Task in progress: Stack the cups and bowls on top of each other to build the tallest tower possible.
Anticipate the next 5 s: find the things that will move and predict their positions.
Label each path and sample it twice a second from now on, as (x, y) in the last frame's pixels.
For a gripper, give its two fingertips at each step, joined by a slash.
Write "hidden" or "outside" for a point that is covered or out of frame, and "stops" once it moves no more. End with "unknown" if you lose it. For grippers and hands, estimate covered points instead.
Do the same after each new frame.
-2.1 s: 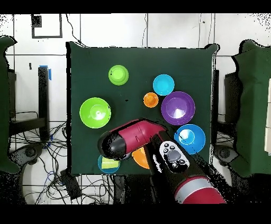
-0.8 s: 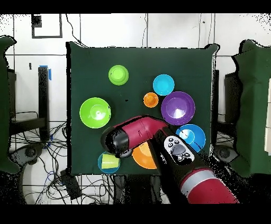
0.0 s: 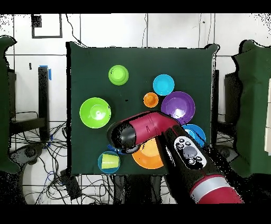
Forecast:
gripper: (125, 141)/(133, 137) (128, 136)/(135, 132) (126, 133)/(133, 129) (125, 133)/(132, 129) (126, 132)/(133, 129) (135, 130)/(142, 127) (139, 130)/(147, 127) (141, 138)/(148, 134) (143, 141)/(150, 137) (143, 148)/(150, 144) (142, 153)/(149, 149)

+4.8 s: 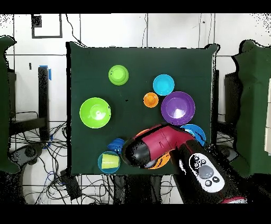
large orange bowl: (152, 149) (152, 149) (152, 149) (151, 149) (150, 149) (145, 150) (142, 154) (143, 154) (143, 153) (146, 150) (149, 147)
gripper: (143, 153)/(151, 148) (139, 152)/(146, 148) (132, 152)/(139, 147) (130, 159)/(136, 154) (128, 163)/(134, 158) (128, 165)/(134, 160) (127, 164)/(132, 160) (129, 163)/(130, 161) (128, 162)/(130, 160) (130, 159)/(132, 158) (132, 156)/(133, 156)

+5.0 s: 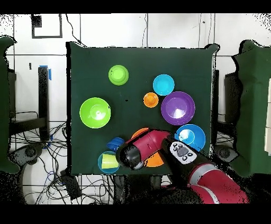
large orange bowl: (149, 147) (152, 146) (151, 146) (151, 145) (151, 142) (149, 141) (146, 141) (142, 142) (139, 140) (137, 136) (135, 133)
gripper: (132, 156)/(133, 156) (133, 154)/(134, 154) (133, 153)/(133, 153) (133, 151)/(133, 151) (132, 148)/(132, 148) (130, 147)/(130, 147) (127, 148)/(127, 148) (122, 150)/(122, 150) (119, 147)/(119, 147) (116, 140)/(116, 140) (115, 138)/(115, 138)

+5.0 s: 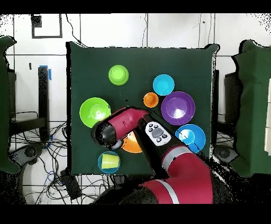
large orange bowl: (135, 133) (134, 130) (133, 126) (132, 125) (130, 125) stops
gripper: (115, 138)/(115, 138) (113, 135)/(113, 135) (111, 129)/(112, 128) (107, 126)/(113, 121) (105, 122)/(111, 117) (106, 119)/(113, 114) (113, 113)/(120, 108) (115, 112)/(123, 108) (113, 115)/(121, 111) (107, 118)/(114, 113) (106, 120)/(113, 115)

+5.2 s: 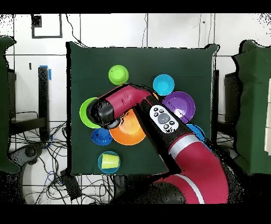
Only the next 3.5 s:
gripper: (107, 120)/(114, 115) (111, 118)/(118, 114) (111, 114)/(118, 108) (108, 111)/(115, 106) (115, 105)/(122, 100) (127, 95)/(134, 89) (135, 85)/(141, 79) (139, 83)/(145, 76)

